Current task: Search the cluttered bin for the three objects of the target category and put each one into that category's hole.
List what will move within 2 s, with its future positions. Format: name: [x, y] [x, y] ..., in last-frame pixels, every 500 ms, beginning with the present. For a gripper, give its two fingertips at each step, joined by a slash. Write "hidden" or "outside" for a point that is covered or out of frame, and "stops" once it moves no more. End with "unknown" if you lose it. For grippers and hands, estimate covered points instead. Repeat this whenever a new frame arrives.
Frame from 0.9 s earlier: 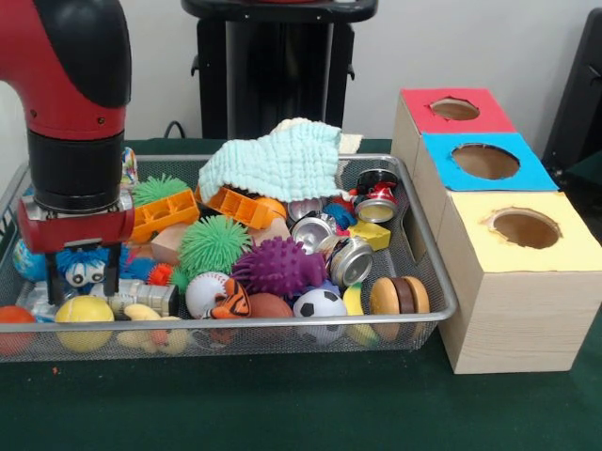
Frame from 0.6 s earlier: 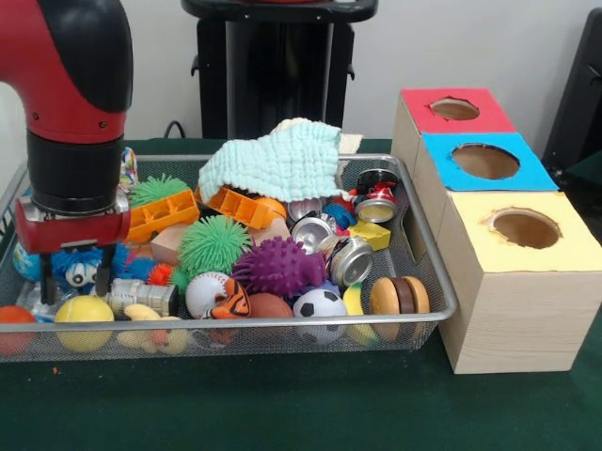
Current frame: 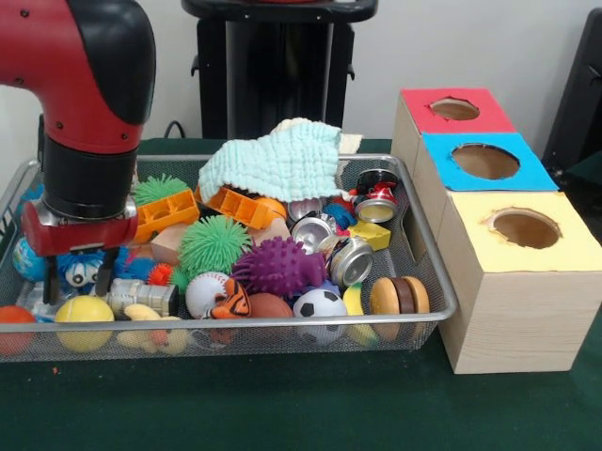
orange ball: [11, 330] [11, 329] [9, 328] [18, 324] [30, 319]
gripper: [91, 297]/[54, 305] [79, 291]/[43, 298] [59, 286]/[22, 292] [43, 300]/[4, 305] [39, 310]/[39, 310]

